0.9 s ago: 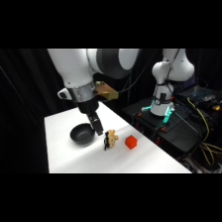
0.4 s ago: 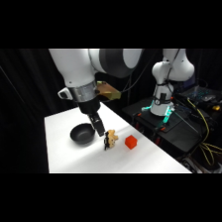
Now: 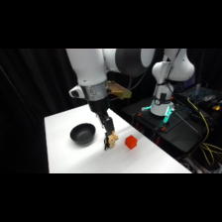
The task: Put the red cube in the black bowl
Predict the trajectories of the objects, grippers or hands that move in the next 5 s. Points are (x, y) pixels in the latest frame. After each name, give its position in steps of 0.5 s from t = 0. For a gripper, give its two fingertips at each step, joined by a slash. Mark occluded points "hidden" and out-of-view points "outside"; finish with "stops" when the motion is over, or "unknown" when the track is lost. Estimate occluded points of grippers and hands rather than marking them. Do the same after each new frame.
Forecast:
red cube: (131, 142) (131, 142) (131, 142) (131, 142) (131, 142) (131, 142) (130, 142) (129, 139) (127, 128) (111, 118) (94, 115)
gripper: (102, 122)/(109, 134) (115, 121)/(123, 131) (121, 123)/(129, 133) (125, 128)/(134, 137) (127, 132)/(136, 141) (126, 136)/(135, 145) (126, 140)/(132, 147) (125, 138)/(130, 144) (123, 127)/(128, 133) (107, 117)/(110, 122) (91, 114)/(93, 119)

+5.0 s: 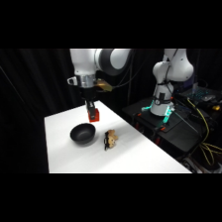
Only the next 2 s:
red cube: (94, 115) (89, 120) (84, 124) (84, 126) (79, 134)
gripper: (91, 114)/(93, 119) (82, 116)/(82, 120) (83, 123)/(83, 127) (83, 124)/(83, 128) (81, 121)/(80, 129)

